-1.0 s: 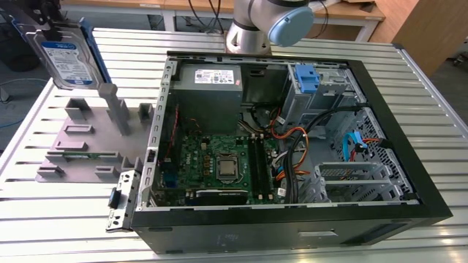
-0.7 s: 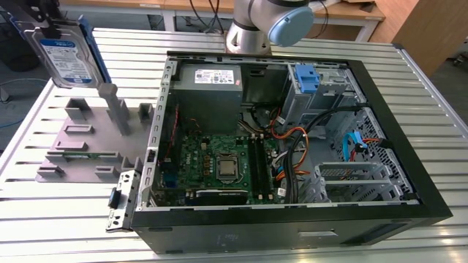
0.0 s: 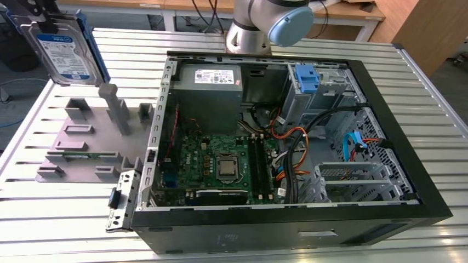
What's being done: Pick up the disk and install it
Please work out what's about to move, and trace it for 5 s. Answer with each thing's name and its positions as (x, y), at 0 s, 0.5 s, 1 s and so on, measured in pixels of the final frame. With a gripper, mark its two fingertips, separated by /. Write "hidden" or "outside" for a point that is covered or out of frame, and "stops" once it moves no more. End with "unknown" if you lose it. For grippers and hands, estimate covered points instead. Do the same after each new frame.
hard disk in blue caddy: (61, 50) (59, 46) (57, 42) (56, 39) (54, 35) (52, 32) (51, 28) (49, 25) (47, 21) (45, 17) (43, 13)
gripper: (58, 25)/(51, 33) (56, 21)/(49, 29) (54, 17)/(47, 25) (52, 13)/(45, 21) (50, 9)/(42, 17) (47, 5)/(40, 13) (45, 0)/(38, 8) outside/(35, 3) outside outside outside

